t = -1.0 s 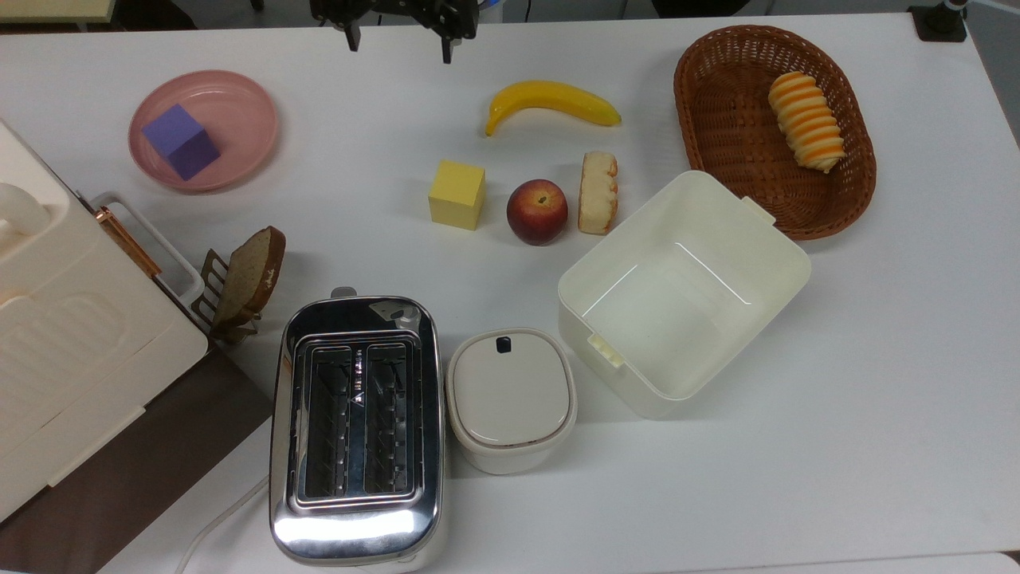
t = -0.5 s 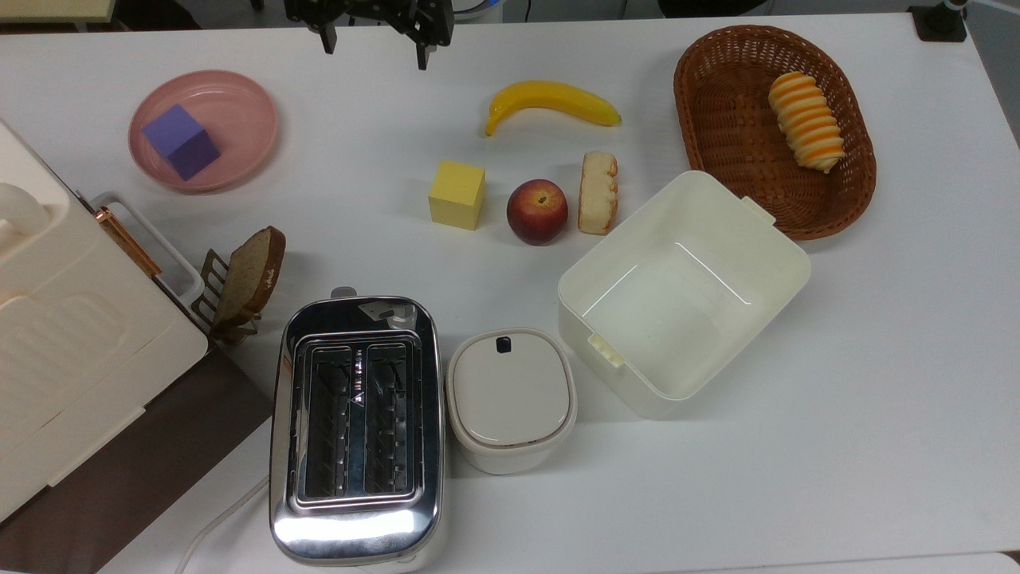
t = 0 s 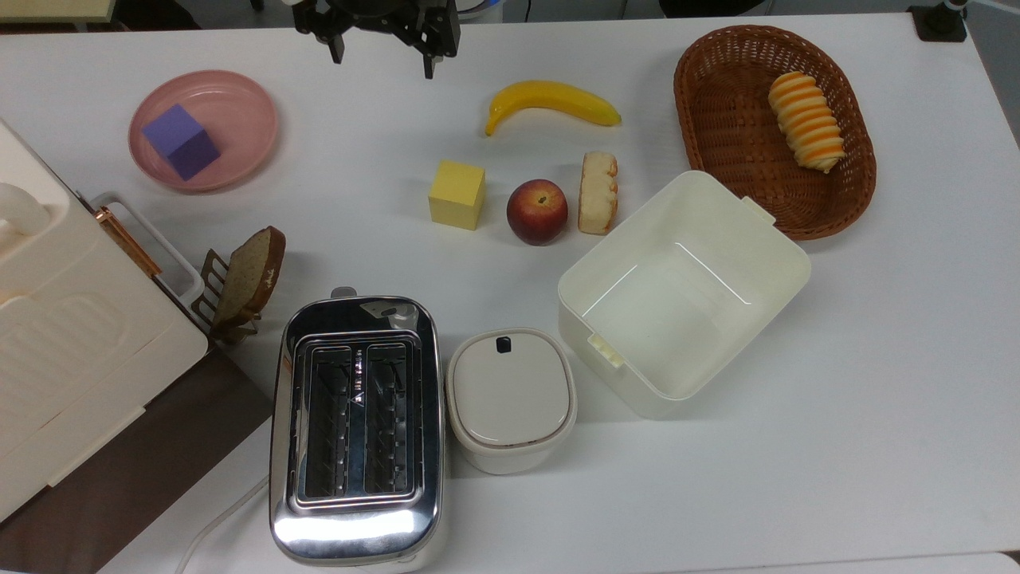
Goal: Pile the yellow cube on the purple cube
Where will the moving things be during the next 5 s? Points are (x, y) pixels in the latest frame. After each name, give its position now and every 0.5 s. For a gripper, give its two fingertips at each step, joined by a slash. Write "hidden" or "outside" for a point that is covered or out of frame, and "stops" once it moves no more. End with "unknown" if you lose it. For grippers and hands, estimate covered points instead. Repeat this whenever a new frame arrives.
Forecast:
yellow cube: (457, 195) (457, 195) (457, 195) (457, 195) (450, 199) (432, 198) (404, 191) (245, 120) (152, 85) (138, 99) (143, 112)
gripper: (344, 57)/(427, 70) (374, 75)/(452, 85) (423, 133)/(494, 144) (442, 160)/(507, 172) (422, 177)/(486, 190) (406, 186)/(459, 198) (388, 183)/(428, 192) (234, 107)/(278, 119) (150, 73)/(192, 86) (133, 98)/(173, 110) (137, 97)/(178, 109)

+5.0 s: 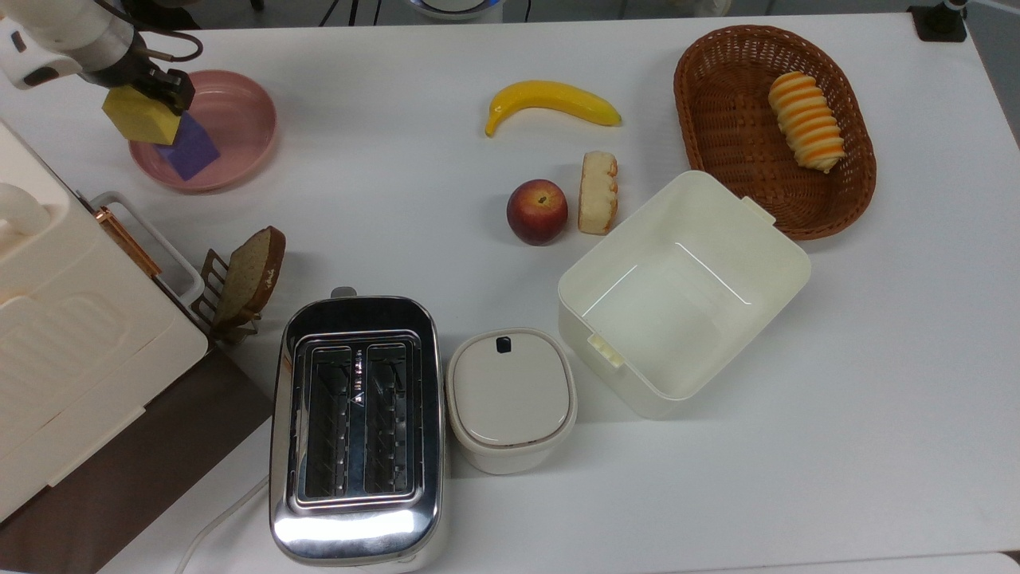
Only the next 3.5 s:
gripper: (137, 97)/(178, 109) (126, 91)/(192, 110) (125, 62)/(198, 81) (268, 49)/(352, 58) (332, 42)/(416, 52) stops

